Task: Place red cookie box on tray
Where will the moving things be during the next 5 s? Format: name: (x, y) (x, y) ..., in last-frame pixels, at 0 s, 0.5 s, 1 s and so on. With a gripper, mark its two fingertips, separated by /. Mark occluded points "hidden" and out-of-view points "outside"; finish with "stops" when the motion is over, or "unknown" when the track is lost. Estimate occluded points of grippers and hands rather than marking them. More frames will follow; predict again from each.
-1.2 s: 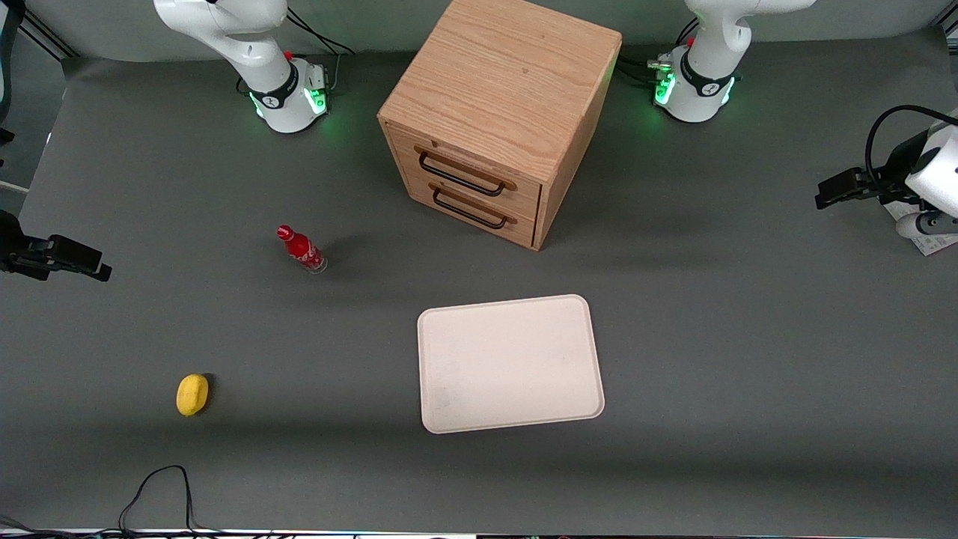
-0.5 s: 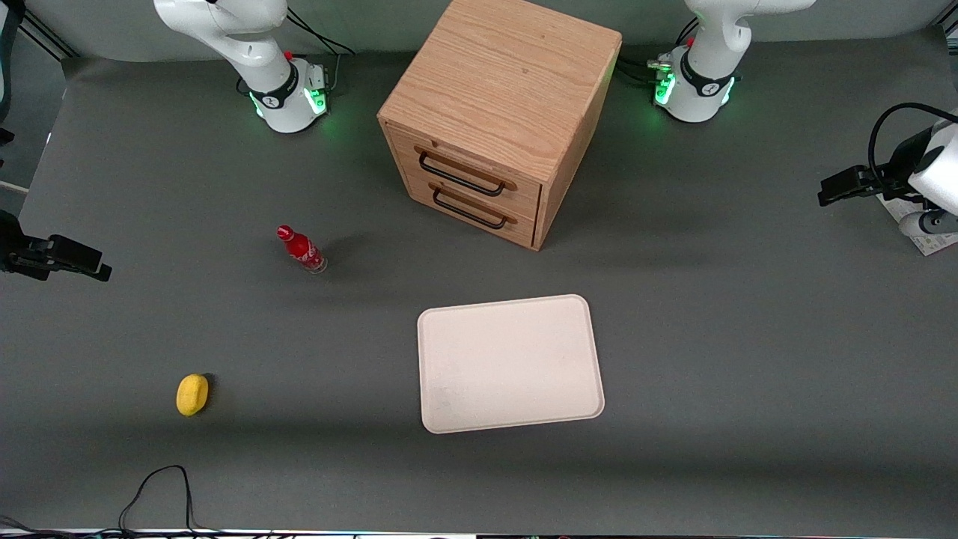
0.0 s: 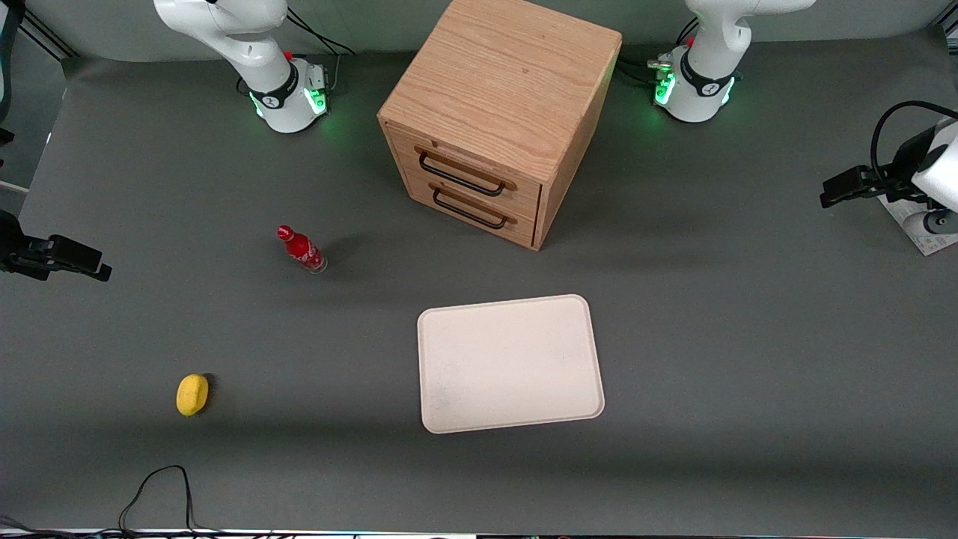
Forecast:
red and white cookie box: (916, 205) (916, 205) (916, 205) (916, 205) (916, 205) (916, 205) (916, 205) (916, 205) (917, 205) (929, 203) (951, 199)
gripper: (825, 202)/(885, 197) (940, 205)/outside outside outside outside outside (934, 205)/outside (921, 211)/(955, 193) (924, 209)/(941, 201) (934, 208)/(935, 207) outside

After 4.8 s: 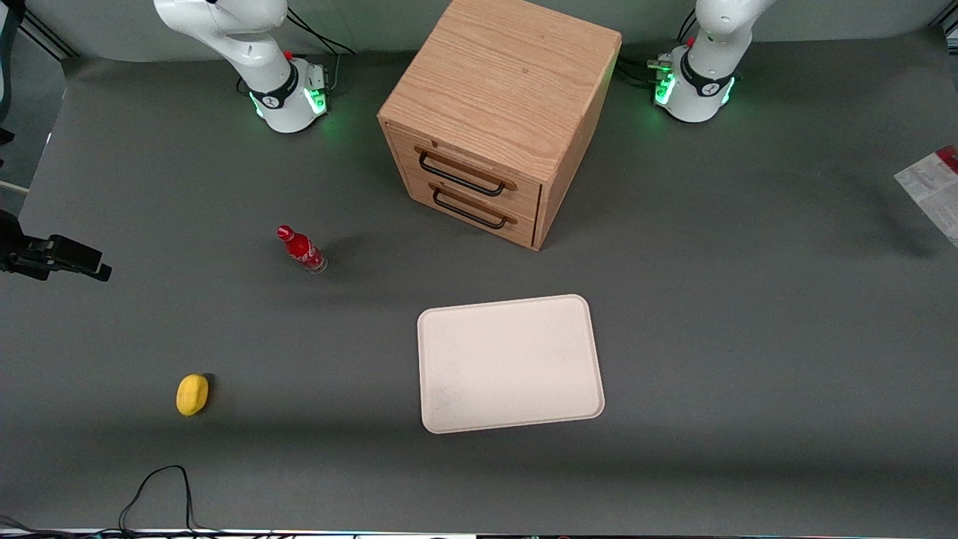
red and white cookie box: (951, 199) hidden (954, 191) (856, 235) (705, 295) (588, 342) (576, 349) stops
gripper: outside outside outside (853, 242)/(855, 241) (678, 309)/(680, 308) (589, 352)/(591, 352) (575, 354)/(576, 354) (571, 355)/(581, 355) (559, 359)/(601, 356) (628, 360)/(677, 353) (734, 279)/(792, 272)

